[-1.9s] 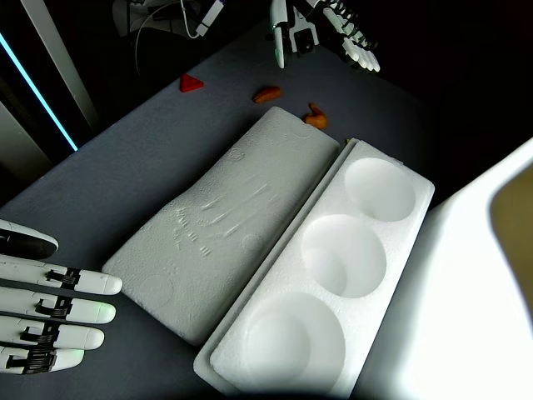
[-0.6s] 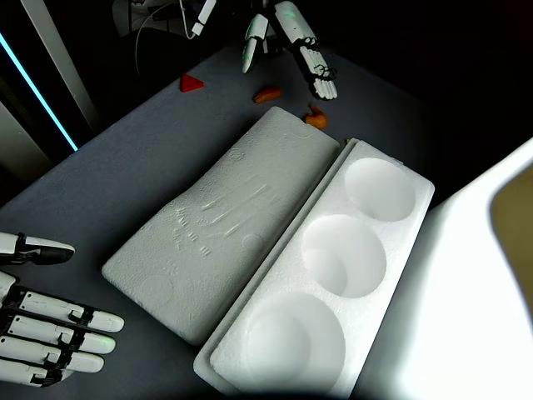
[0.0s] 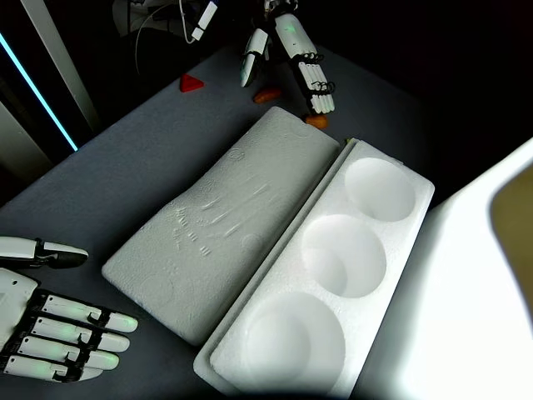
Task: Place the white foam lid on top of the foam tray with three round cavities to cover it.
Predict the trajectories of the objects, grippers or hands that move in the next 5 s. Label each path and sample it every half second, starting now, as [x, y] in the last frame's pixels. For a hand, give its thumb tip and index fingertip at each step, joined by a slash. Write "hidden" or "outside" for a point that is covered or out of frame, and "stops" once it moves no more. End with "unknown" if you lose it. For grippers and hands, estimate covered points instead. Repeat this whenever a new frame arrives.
white foam lid: [223, 223] [223, 223] [221, 221] [218, 219] [199, 206] [209, 205] [245, 222] [314, 257] [333, 267] [344, 270] [354, 274]
left robot hand: [87, 255]/[137, 324] [102, 258]/[151, 323] [101, 260]/[148, 325] [100, 262]/[146, 326] [64, 244]/[108, 313] [55, 236]/[101, 317] [92, 257]/[137, 339] [139, 300]/[168, 394] [164, 319]/[191, 398] [178, 329]/[209, 398] [185, 332]/[216, 398]
right robot hand: [242, 86]/[319, 112] [243, 100]/[314, 126] [249, 95]/[318, 123] [255, 90]/[321, 120] [241, 64]/[315, 96] [254, 45]/[335, 64] [280, 62]/[366, 69] [306, 81]/[397, 83] [324, 100]/[416, 104] [342, 114]/[433, 124] [346, 120]/[439, 128]

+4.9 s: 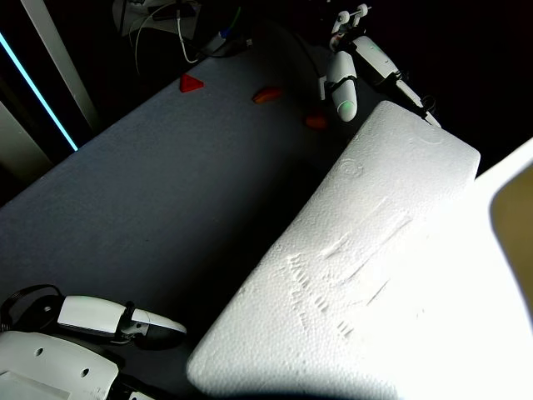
white foam lid: [355, 274] [349, 271] [342, 269] [341, 268] [343, 269] [349, 272] stops
left robot hand: [186, 333]/[217, 398] [179, 331]/[214, 398] [173, 330]/[211, 398] [164, 333]/[200, 398] [151, 339]/[182, 398] [150, 335]/[184, 398] [151, 331]/[188, 398] [150, 328]/[188, 398] [145, 327]/[187, 398] [107, 282]/[171, 362] [87, 193]/[162, 214]
right robot hand: [347, 120]/[440, 128] [339, 117]/[430, 124] [330, 114]/[420, 120] [325, 114]/[411, 115] [323, 116]/[403, 109] [322, 108]/[408, 113] [324, 101]/[416, 112] [312, 100]/[406, 115] [307, 102]/[393, 110] [291, 80]/[374, 94] [250, 57]/[329, 71]

